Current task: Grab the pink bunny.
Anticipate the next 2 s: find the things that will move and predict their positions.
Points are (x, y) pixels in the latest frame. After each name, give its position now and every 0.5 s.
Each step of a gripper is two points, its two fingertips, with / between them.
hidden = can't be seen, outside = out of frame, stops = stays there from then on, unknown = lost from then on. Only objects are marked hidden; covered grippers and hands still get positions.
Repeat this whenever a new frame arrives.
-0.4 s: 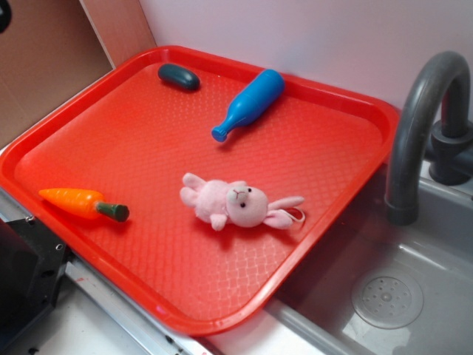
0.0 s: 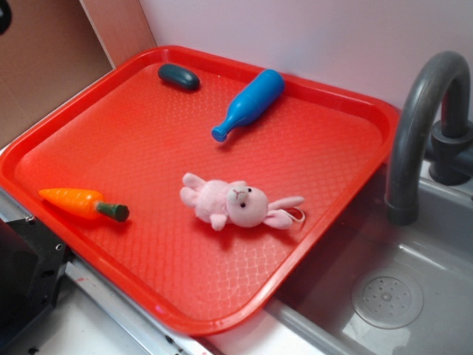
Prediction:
robot's right gripper: outside/(1, 27) (85, 43)/(96, 74) (176, 99)/(164, 144) (233, 162)/(220, 207) (249, 195)/(237, 236)

